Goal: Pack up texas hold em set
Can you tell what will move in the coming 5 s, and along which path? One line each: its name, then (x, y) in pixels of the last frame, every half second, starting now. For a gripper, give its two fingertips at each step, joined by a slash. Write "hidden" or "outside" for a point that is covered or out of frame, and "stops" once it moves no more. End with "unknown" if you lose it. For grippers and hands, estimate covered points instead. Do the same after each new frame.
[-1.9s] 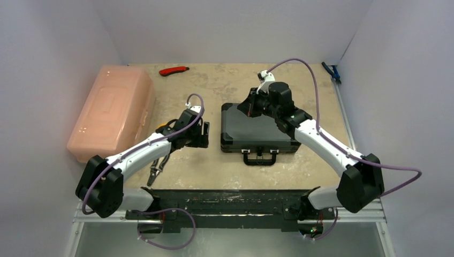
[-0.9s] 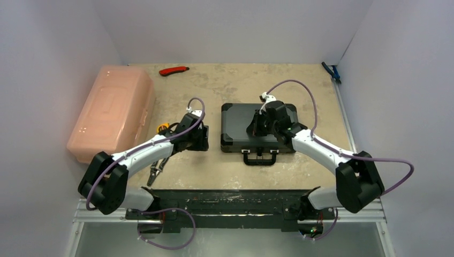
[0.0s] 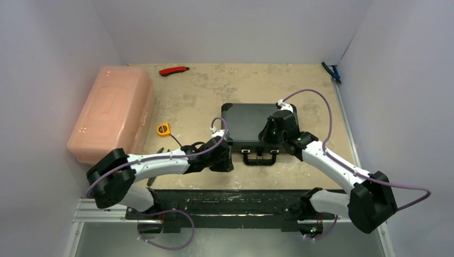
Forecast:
robot's left gripper: (227, 168)/(233, 169) (253, 174)/(253, 174) (258, 172)/(258, 172) (257, 167)/(257, 167) (263, 162)/(263, 162) (262, 159)/(262, 159) (260, 157)/(260, 157) (261, 151)/(261, 151) (263, 147)/(263, 147) (261, 148)/(261, 148) (260, 152)/(260, 152)
robot's right gripper: (260, 135)/(260, 135) (263, 134)/(263, 134) (269, 135)/(269, 135) stops

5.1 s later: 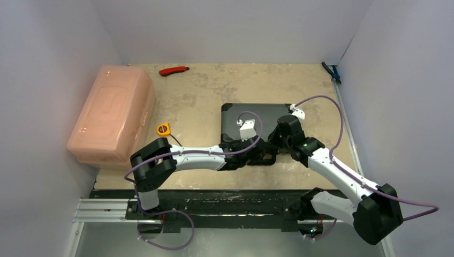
robot's left gripper: (261, 153)/(261, 153) (261, 156)/(261, 156) (261, 156)/(261, 156) (261, 156)/(261, 156) (261, 156)/(261, 156) (254, 155)/(260, 155) (245, 146)/(260, 150) (218, 128)/(239, 135) (176, 116)/(201, 121) (163, 113)/(188, 118) (158, 111)/(183, 115)
robot's right gripper: (270, 136)/(270, 136) (270, 136)/(270, 136) (270, 136)/(270, 136) (270, 136)/(270, 136) (270, 137)/(270, 137) (271, 138)/(271, 138) (275, 141)/(275, 141) (271, 118)/(289, 123) (277, 106)/(298, 112) (280, 99)/(301, 106) (282, 96)/(303, 101)

